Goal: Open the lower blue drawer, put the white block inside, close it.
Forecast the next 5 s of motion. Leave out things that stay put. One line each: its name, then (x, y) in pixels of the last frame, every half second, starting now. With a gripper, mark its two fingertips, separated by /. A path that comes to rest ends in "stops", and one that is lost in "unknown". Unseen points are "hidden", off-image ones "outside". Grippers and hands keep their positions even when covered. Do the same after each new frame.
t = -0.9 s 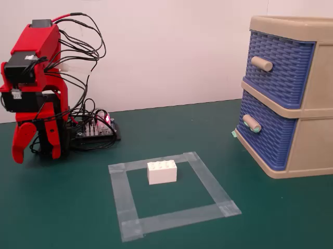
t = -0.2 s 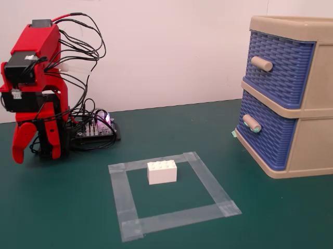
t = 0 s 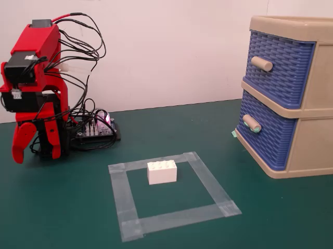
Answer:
blue woven drawer with green-marked handle: (292, 128) (292, 128) (292, 128) (292, 128) (292, 128) (292, 128) (289, 128) (250, 130) (248, 130) stops
red robot gripper: (19, 162)/(56, 158) (26, 150)/(64, 145) (129, 141)/(159, 124) (196, 148)/(210, 121) (233, 148)/(240, 120) (254, 138)/(259, 117) (247, 134)/(255, 119) (204, 139)/(213, 125) (162, 141)/(176, 127) (153, 150)/(163, 138) (159, 172)/(163, 158)

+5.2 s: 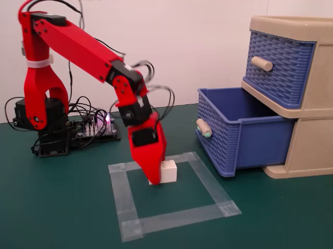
blue woven drawer with green-marked handle: (248, 130) (248, 130) (248, 130) (248, 130) (248, 130) (248, 130) (265, 129) (282, 128) (292, 128) stops
white block: (162, 172) (185, 115) (208, 58) hidden hidden hidden hidden hidden hidden hidden hidden
red robot gripper: (156, 184)/(162, 168) (182, 127)/(188, 109) (208, 70)/(213, 50) (202, 75)/(214, 57) (188, 95)/(207, 80) (175, 115)/(201, 103) (119, 123)/(154, 117) (64, 132)/(107, 131) (29, 145)/(72, 144) (26, 157)/(62, 151) (26, 157)/(62, 151)

